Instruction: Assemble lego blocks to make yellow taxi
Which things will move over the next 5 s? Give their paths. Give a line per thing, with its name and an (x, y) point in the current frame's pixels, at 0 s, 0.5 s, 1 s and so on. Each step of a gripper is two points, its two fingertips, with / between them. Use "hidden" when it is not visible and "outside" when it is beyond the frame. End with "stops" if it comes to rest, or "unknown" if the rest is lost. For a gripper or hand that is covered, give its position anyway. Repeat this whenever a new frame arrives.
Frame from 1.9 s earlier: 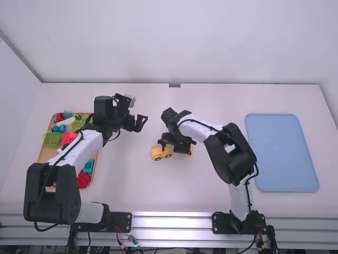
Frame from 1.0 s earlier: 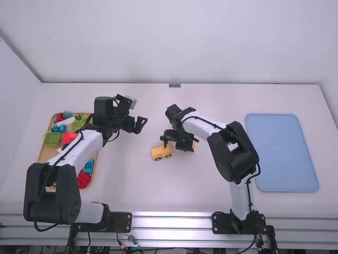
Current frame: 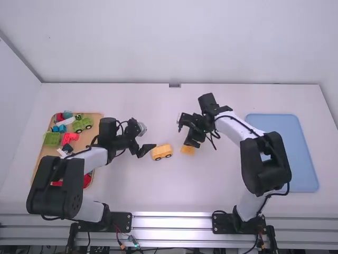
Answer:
yellow wheeled car base: (162, 152) (162, 152) (162, 152) (162, 152) (162, 152) (162, 152) (162, 153) (164, 152) (169, 151) stops
yellow lego block: (187, 150) (187, 150) (187, 150) (187, 150) (186, 149) (186, 152) (179, 152) (175, 149) (175, 148) (175, 146) (175, 145)
robot's left gripper: (146, 127)/(156, 143) (152, 145)/(157, 163) (156, 143)/(160, 161) (160, 143)/(163, 162) (159, 143)/(163, 162) (161, 144)/(165, 162) (162, 148)/(164, 159) (166, 146)/(166, 157) (173, 146)/(172, 157) stops
robot's right gripper: (184, 143)/(189, 125) (187, 146)/(192, 129) (185, 155)/(189, 136) (186, 158)/(190, 142) (187, 152)/(188, 146) (187, 154)/(188, 150) (176, 153)/(176, 147) (174, 151)/(174, 145) (171, 150)/(171, 145) (172, 148)/(172, 143) (172, 147)/(172, 142)

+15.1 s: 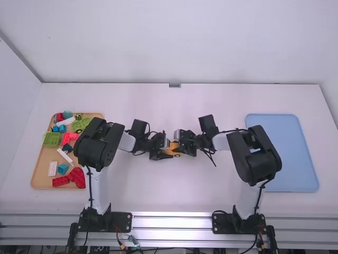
yellow wheeled car base: (171, 150) (169, 149) (169, 149) (168, 149) (168, 149) (168, 149) (169, 149) (169, 150) (169, 149) (169, 149) (188, 140)
robot's left gripper: (172, 145)/(172, 156) (171, 145)/(171, 155) (171, 144)/(171, 155) (171, 144)/(171, 155) (171, 144)/(171, 155) (171, 144)/(171, 155) (171, 145)/(171, 155) (171, 143)/(171, 158) (163, 137)/(165, 156) (125, 113)/(141, 124) (111, 112)/(131, 114)
robot's right gripper: (173, 149)/(173, 144) (171, 149)/(171, 143) (171, 148)/(170, 143) (171, 149)/(170, 143) (170, 148)/(170, 143) (170, 148)/(170, 143) (173, 150)/(173, 141) (178, 152)/(177, 133) (174, 155)/(175, 137) (165, 154)/(167, 142) (181, 149)/(185, 140)

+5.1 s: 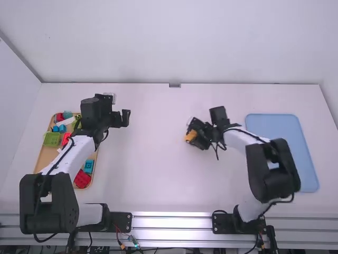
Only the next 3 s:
yellow wheeled car base: (193, 138) (268, 126) (271, 146) (270, 147) hidden hidden hidden
robot's left gripper: (109, 110)/(129, 111) (105, 106)/(126, 106) (104, 107)/(125, 107) (105, 97)/(128, 100) (99, 104)/(121, 106) (100, 125)/(115, 126) (107, 145)/(113, 145)
robot's right gripper: (193, 140)/(198, 131) (263, 127)/(276, 126) (261, 138)/(281, 141) (260, 120)/(284, 123) (251, 107)/(277, 107) (243, 110)/(260, 110) (246, 128)/(254, 128)

